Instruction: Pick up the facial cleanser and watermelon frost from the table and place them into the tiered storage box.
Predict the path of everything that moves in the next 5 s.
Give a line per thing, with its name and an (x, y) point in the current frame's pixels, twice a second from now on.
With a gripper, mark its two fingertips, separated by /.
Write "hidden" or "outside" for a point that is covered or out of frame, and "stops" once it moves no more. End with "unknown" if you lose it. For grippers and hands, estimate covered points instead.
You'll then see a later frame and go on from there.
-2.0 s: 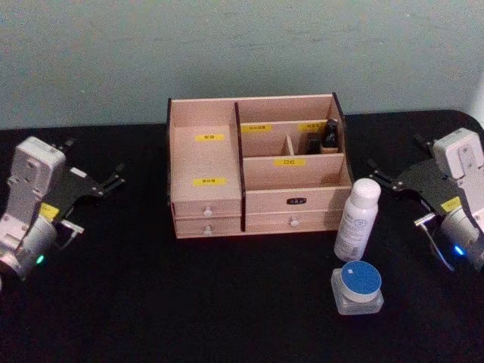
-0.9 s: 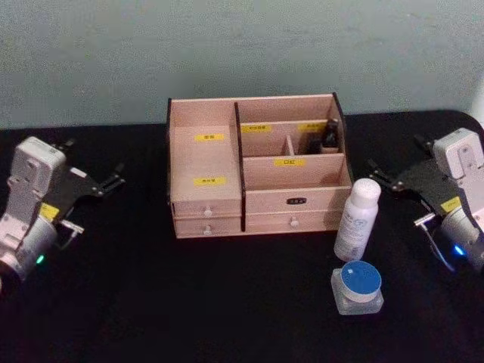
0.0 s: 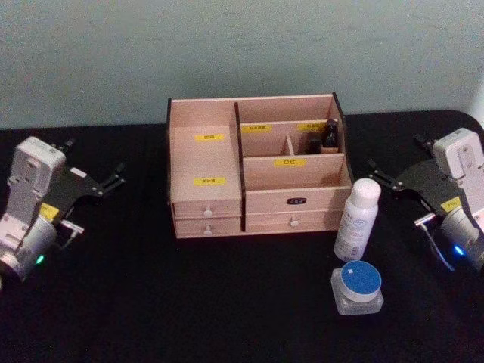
white spray bottle: (357, 220) (357, 220) (357, 220) (357, 220) (357, 220) (357, 220) (357, 220) (357, 220) (355, 221) (354, 217) (353, 197)
robot's right gripper: (373, 163)/(416, 138) (374, 162)/(418, 138) (393, 188)/(437, 162) (387, 228)/(429, 200) (361, 228)/(401, 202) (345, 223)/(384, 200) (338, 228)/(376, 206) (338, 227)/(376, 206) (345, 222)/(368, 209) (345, 222)/(368, 209) (343, 201)/(367, 188)

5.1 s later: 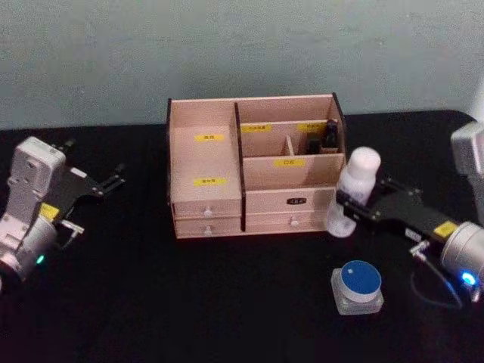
white spray bottle: (352, 193) (337, 131) (302, 104) (292, 106) (281, 107) (275, 114) (273, 125) (273, 132) stops
robot's right gripper: (342, 192)/(365, 178) (325, 132)/(349, 116) (292, 106)/(314, 90) (277, 110)/(298, 96) (269, 108)/(290, 94) (266, 112)/(286, 98) (262, 127)/(282, 113) (263, 138)/(282, 124) (261, 139)/(284, 122) (257, 143)/(289, 119) (258, 140)/(289, 117)

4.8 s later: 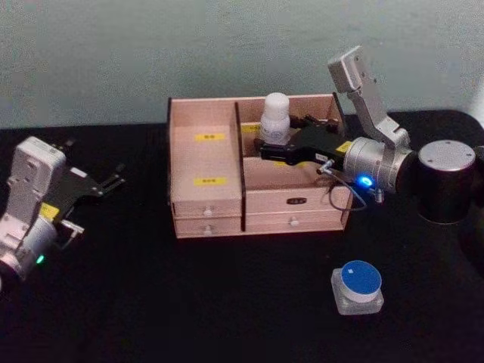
clear jar with blue lid: (358, 289) (358, 289) (358, 289) (358, 289) (358, 289) (358, 289) (358, 289) (358, 289) (357, 289) (355, 285) (351, 270)
robot's right gripper: (257, 143)/(289, 119) (265, 129)/(298, 102) (293, 173)/(321, 137) (325, 259)/(349, 220) (340, 283)/(363, 242) (344, 291)/(366, 249) (346, 298)/(368, 256) (348, 300)/(370, 259) (349, 297)/(368, 261) stops

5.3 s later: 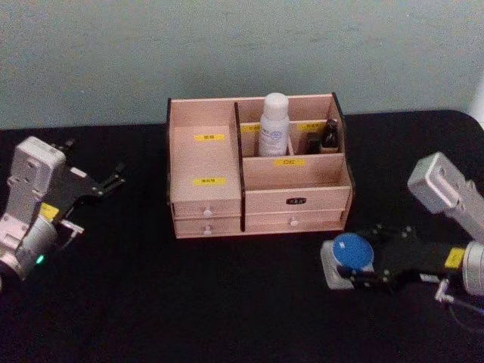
clear jar with blue lid: (348, 262) (299, 192) (248, 147) (216, 134) (211, 146) (210, 151) stops
robot's right gripper: (342, 269)/(359, 238) (289, 194)/(305, 161) (240, 152)/(255, 122) (207, 139)/(222, 111) (201, 150)/(216, 125) (201, 156)/(217, 131) (199, 158)/(219, 128) (199, 159)/(220, 126) (206, 107)/(232, 68) (312, 112)/(355, 81) (394, 157)/(444, 139)

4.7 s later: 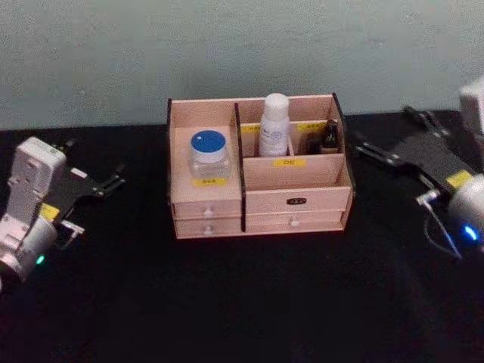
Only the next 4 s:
robot's right gripper: (359, 136)/(407, 111) (395, 170)/(444, 154) (380, 179)/(426, 162) stops

